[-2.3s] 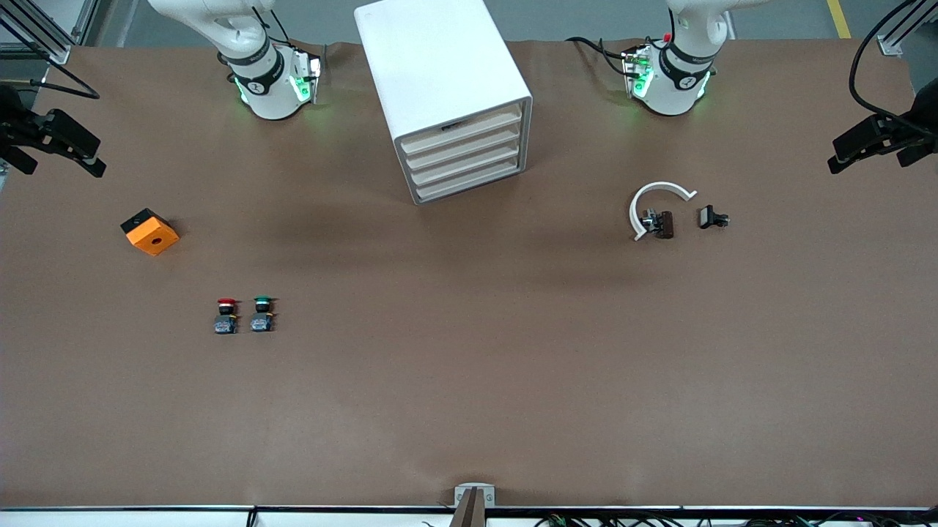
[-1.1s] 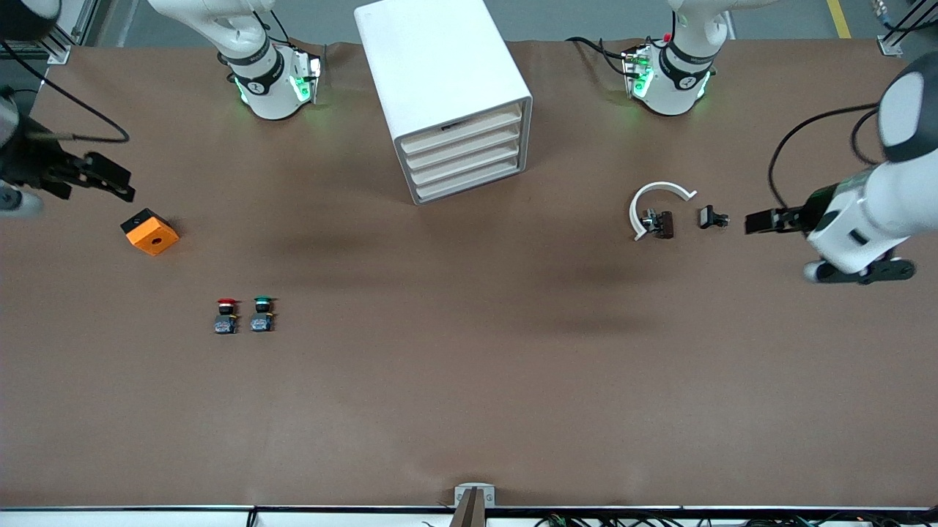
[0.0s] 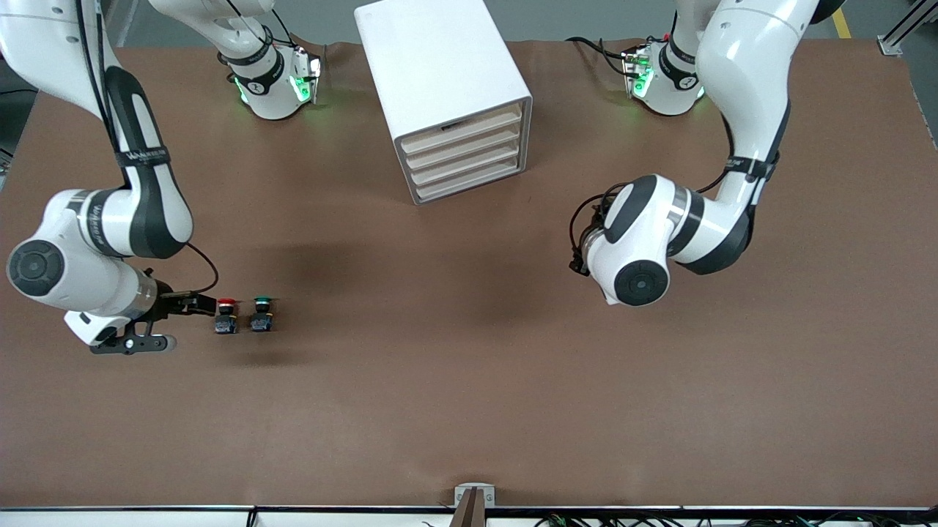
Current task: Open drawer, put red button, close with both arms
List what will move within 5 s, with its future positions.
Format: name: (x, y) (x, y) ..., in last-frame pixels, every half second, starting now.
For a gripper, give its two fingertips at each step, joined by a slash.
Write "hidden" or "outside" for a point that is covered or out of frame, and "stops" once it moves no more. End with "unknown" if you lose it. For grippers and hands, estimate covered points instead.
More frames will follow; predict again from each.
red push button: (226, 316) (226, 316) (226, 316) (226, 316) (226, 316) (217, 313) (217, 298) (245, 260) (272, 221) (344, 181) (439, 160)
white cabinet drawer: (456, 126) (456, 126) (456, 126) (456, 126) (456, 126) (456, 126) (457, 130) (462, 143) (467, 157) (470, 165) (471, 167)
robot's left gripper: (577, 248)/(595, 209) (532, 230)/(540, 193) (510, 217)/(511, 184) (485, 186)/(483, 156) (470, 157)/(469, 138) (467, 143)/(467, 136) (470, 143)/(469, 140) (478, 164)/(478, 161) (485, 178)/(485, 175) (489, 210)/(487, 192) (516, 252)/(512, 216)
robot's right gripper: (166, 313)/(210, 311) (187, 322)/(227, 321) (200, 322)/(238, 321) (209, 323)/(240, 323) (219, 323)/(235, 322) (215, 327)/(231, 326) (194, 313)/(212, 312) (203, 286)/(222, 287) (234, 239)/(255, 244) (332, 180)/(351, 192) (430, 156)/(443, 172)

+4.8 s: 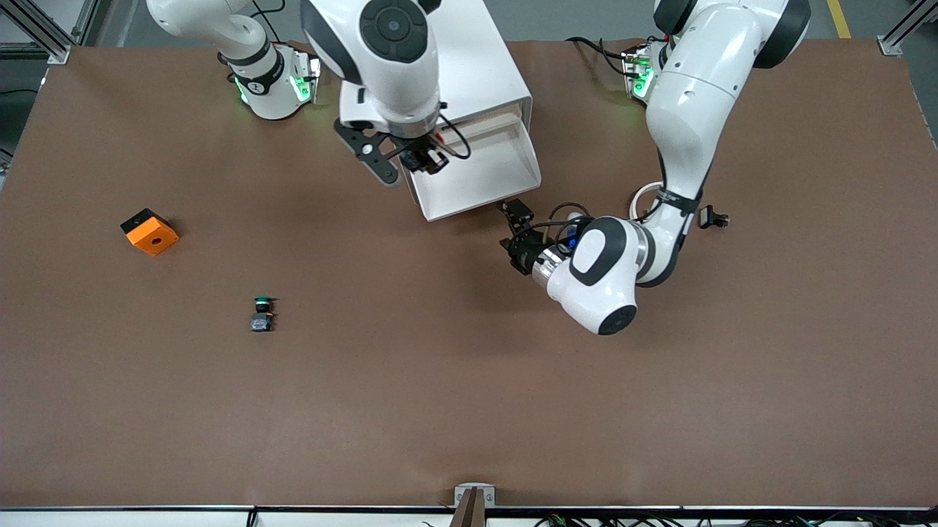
red push button: (427, 152) (465, 176) (471, 187) (473, 187) (473, 187) (473, 187) (473, 187) (473, 186) (470, 179) (468, 172) (464, 161)
white cabinet drawer: (471, 167) (471, 167) (471, 167) (471, 167) (471, 167) (471, 167) (471, 167) (470, 166) (467, 158) (465, 151) (461, 141)
robot's left gripper: (502, 239)/(499, 205) (561, 274)/(562, 233) (604, 283)/(626, 241) (639, 279)/(679, 248) (642, 272)/(683, 246) (627, 263)/(668, 243) (591, 247)/(632, 234) (553, 242)/(593, 231) (517, 221)/(556, 211) (492, 205)/(529, 195) (474, 180)/(511, 171)
robot's right gripper: (409, 151)/(424, 166) (452, 177)/(462, 193) (458, 187)/(465, 204) (464, 179)/(471, 196) (460, 167)/(472, 204) (438, 160)/(449, 203) (371, 140)/(392, 186) (243, 147)/(283, 181) (141, 174)/(196, 186) (103, 195)/(159, 194) (64, 183)/(126, 180)

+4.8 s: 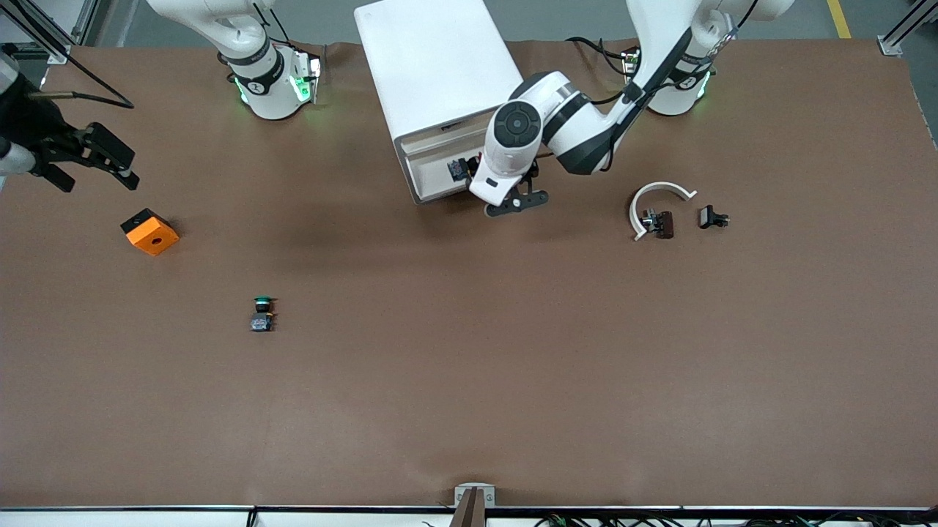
red push button: (466, 167) (458, 148) stops
white cabinet drawer: (463, 146) (457, 128) stops
robot's left gripper: (480, 189)/(517, 180) (464, 167)/(501, 157) (461, 162)/(497, 150) (469, 177)/(504, 164) (519, 231)/(557, 216) (611, 257)/(654, 240) (729, 254)/(778, 237) (806, 221)/(867, 212) (836, 163)/(903, 155) (808, 137)/(873, 132) (804, 139)/(868, 134)
robot's right gripper: (75, 188)/(134, 186) (46, 183)/(111, 181) (41, 186)/(106, 186) (43, 189)/(106, 190) (44, 190)/(107, 191) (50, 187)/(113, 187) (75, 180)/(134, 181) stops

